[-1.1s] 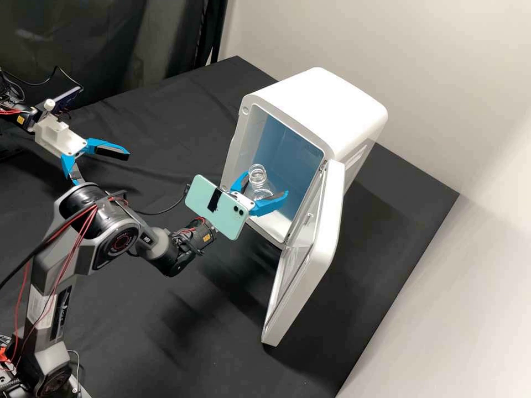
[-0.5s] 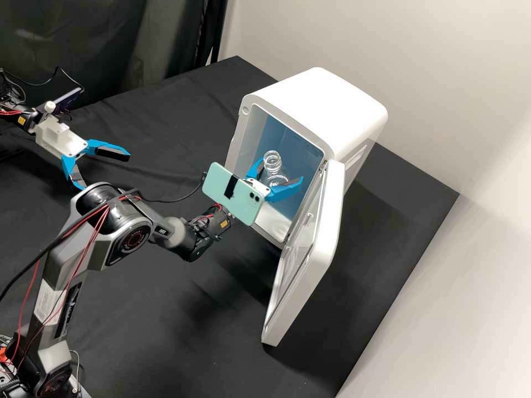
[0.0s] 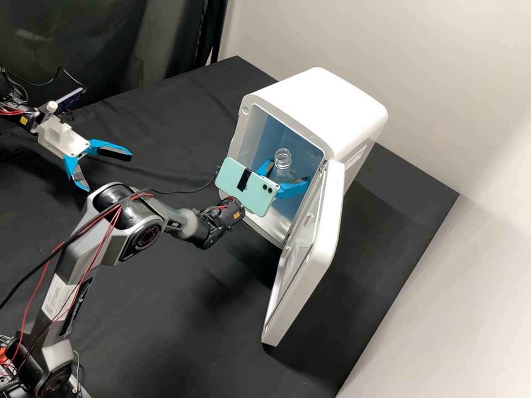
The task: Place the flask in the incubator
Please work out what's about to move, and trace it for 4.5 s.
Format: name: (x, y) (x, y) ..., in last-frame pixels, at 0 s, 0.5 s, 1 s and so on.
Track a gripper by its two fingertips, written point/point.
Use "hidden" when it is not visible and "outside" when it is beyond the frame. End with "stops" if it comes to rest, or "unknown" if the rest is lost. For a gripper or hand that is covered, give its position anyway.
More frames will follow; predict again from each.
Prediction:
clear conical flask: (281, 175) (281, 176) (288, 172) (291, 174) (292, 178) (292, 181) (293, 181) (285, 187) (283, 189) (280, 192)
robot's left gripper: (84, 186)/(126, 153) (85, 189)/(126, 155) (88, 187)/(128, 154) (90, 186)/(129, 153) (92, 186)/(130, 152) stops
robot's right gripper: (290, 186) (293, 185) (298, 189) (301, 192) (299, 193) (290, 201) (287, 205) (287, 204) (294, 201) (295, 202)

